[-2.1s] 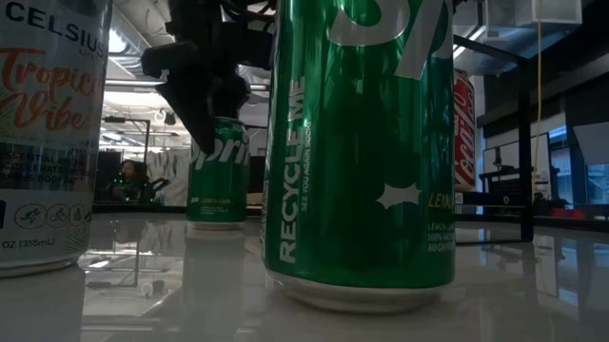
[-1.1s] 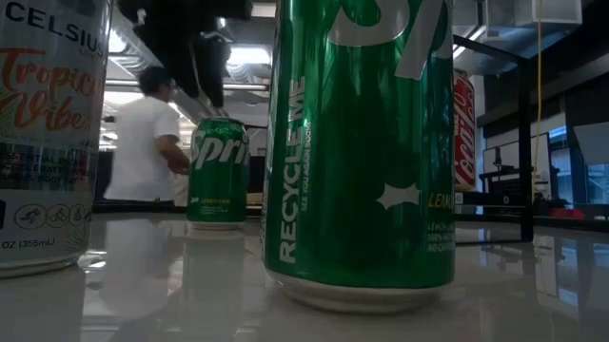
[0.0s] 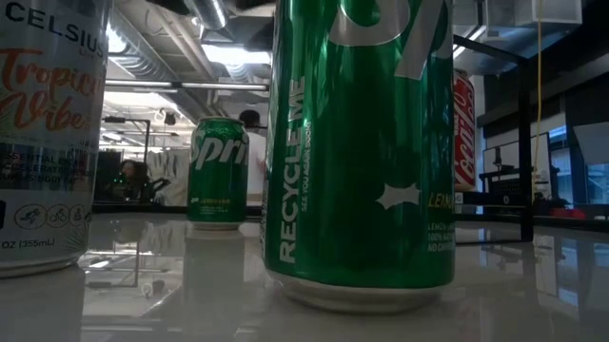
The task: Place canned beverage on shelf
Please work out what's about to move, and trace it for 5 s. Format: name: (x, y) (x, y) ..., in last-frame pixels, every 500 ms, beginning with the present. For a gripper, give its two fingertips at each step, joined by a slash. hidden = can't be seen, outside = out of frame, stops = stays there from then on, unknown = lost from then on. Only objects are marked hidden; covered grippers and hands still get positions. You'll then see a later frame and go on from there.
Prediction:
green Sprite can: (218, 173) (218, 173) (218, 173) (218, 173) (217, 172) (216, 172) (229, 107) (263, 55) hidden hidden hidden
robot's left gripper: (189, 13)/outside (183, 17)/outside (183, 17)/outside (183, 17)/outside (183, 17)/outside (183, 17)/outside (183, 17)/outside (183, 17)/outside (178, 61)/(160, 44) (205, 85)/(195, 69) (210, 89)/(200, 73)
robot's right gripper: (241, 1)/(250, 42) (217, 78)/(230, 104) (213, 95)/(230, 115) (209, 130)/(226, 146) (211, 134)/(225, 147) (210, 131)/(222, 146) (224, 82)/(232, 103) (254, 8)/(258, 37) (287, 28)/(290, 53) (314, 37)/(315, 60) (318, 47)/(319, 68)

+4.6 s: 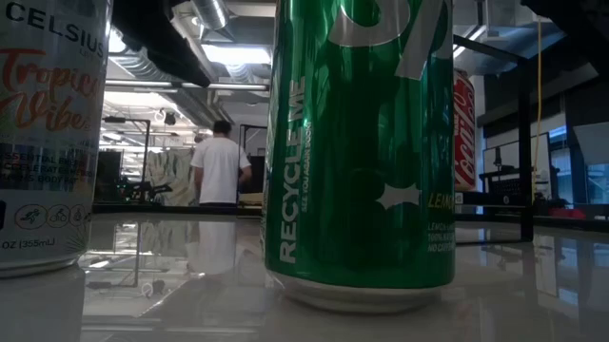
robot's right gripper: (315, 39)/(315, 61) (320, 48)/(320, 68) (311, 48)/(311, 67) (309, 55)/(309, 74) (318, 92)/(318, 107) (298, 110)/(299, 123) (298, 118)/(300, 130) (298, 119)/(301, 132) (298, 119)/(302, 132) (301, 112)/(304, 129) (302, 112)/(306, 126)

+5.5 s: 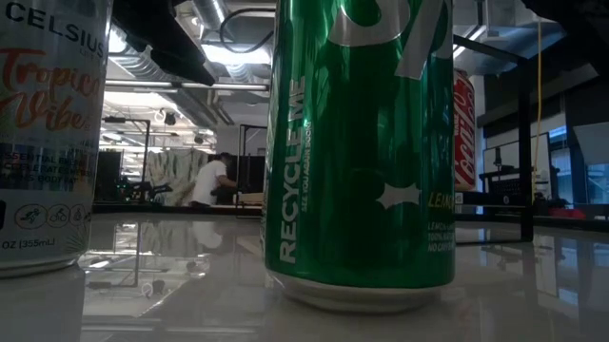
robot's right gripper: (302, 111)/(305, 126) (301, 108)/(305, 125) (319, 69)/(320, 92) (353, 31)/(347, 57) (358, 14)/(356, 43) (317, 13)/(321, 45) (293, 71)/(301, 94) (301, 93)/(308, 110) (297, 103)/(305, 119) (297, 105)/(305, 121) (300, 99)/(307, 116)

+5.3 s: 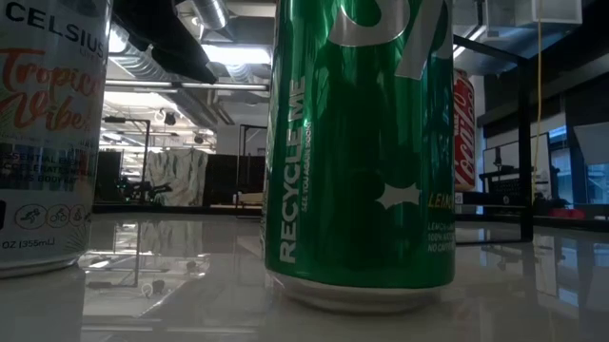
robot's right gripper: (299, 76)/(307, 96) (297, 105)/(305, 122) (296, 108)/(304, 121) (294, 116)/(302, 128) (293, 121)/(299, 130) (309, 106)/(313, 117) (327, 91)/(329, 104) (349, 98)/(350, 108) (350, 104)/(351, 115) (349, 113)/(350, 123) (351, 114)/(352, 124)

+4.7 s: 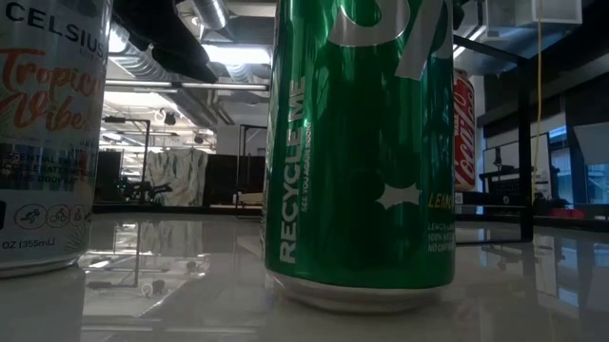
green Sprite can: (361, 144) (361, 144) (361, 144) (361, 144) (361, 144) (361, 144) (361, 144) (361, 144) (357, 144) (353, 144) (345, 145)
robot's left gripper: (217, 81)/(210, 63) (217, 81)/(210, 63) (217, 81)/(210, 64) (217, 81)/(210, 63) (217, 81)/(210, 63) (217, 81)/(210, 63) (226, 69)/(222, 46) (242, 37)/outside (242, 26)/outside (240, 23)/outside (241, 22)/outside
robot's right gripper: (350, 113)/(351, 124) (351, 114)/(352, 124) (351, 114)/(352, 125) (351, 114)/(352, 126) (353, 79)/(354, 96) (358, 9)/(345, 49) outside outside outside outside outside/(305, 36)

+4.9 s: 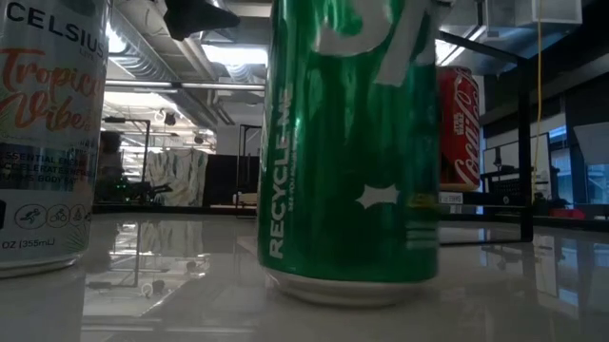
green Sprite can: (350, 144) (343, 145) (356, 143) (364, 141) (369, 135) (348, 75) (266, 0) (234, 35) (249, 86) (285, 87) (295, 91)
robot's left gripper: (241, 22)/outside (241, 23)/outside (241, 22)/outside (241, 22)/outside (240, 23)/outside (240, 23)/outside (237, 21)/outside outside outside stops
robot's right gripper: outside/(299, 24) outside/(299, 46) outside/(309, 56) outside/(317, 70) (380, 13)/(292, 86) outside/(293, 10) outside outside/(230, 28) (237, 54)/(236, 74) (285, 55)/(278, 76) (298, 67)/(292, 87)

